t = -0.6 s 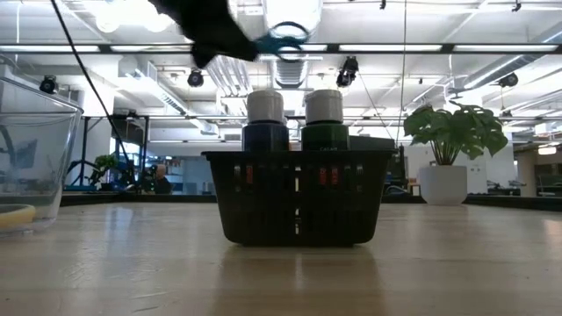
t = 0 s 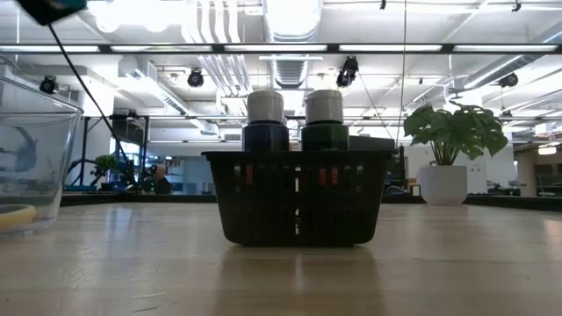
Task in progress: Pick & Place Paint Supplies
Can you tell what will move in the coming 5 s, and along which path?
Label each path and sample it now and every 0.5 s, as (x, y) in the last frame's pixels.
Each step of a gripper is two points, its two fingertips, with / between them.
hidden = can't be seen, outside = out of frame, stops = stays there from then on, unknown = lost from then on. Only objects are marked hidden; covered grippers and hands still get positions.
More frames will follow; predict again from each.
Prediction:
robot's left gripper: outside outside outside outside (57, 64)/(4, 38) (92, 63)/(76, 58) (97, 79)/(83, 75) (128, 93)/(120, 90) (130, 84)/(122, 81) (134, 88)/(126, 85) (134, 88)/(126, 84)

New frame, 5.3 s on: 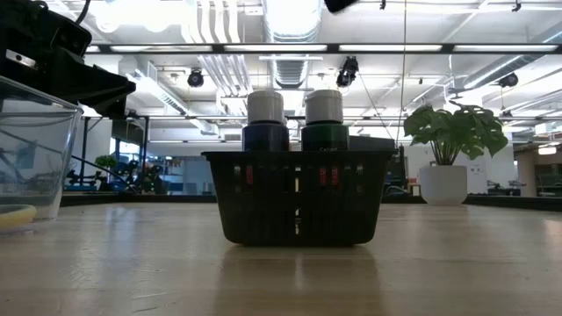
robot's right gripper: outside (444, 34)/(402, 51) (473, 95)/(439, 102) (477, 97)/(446, 103) (480, 89)/(451, 92) (472, 65)/(449, 68) stops

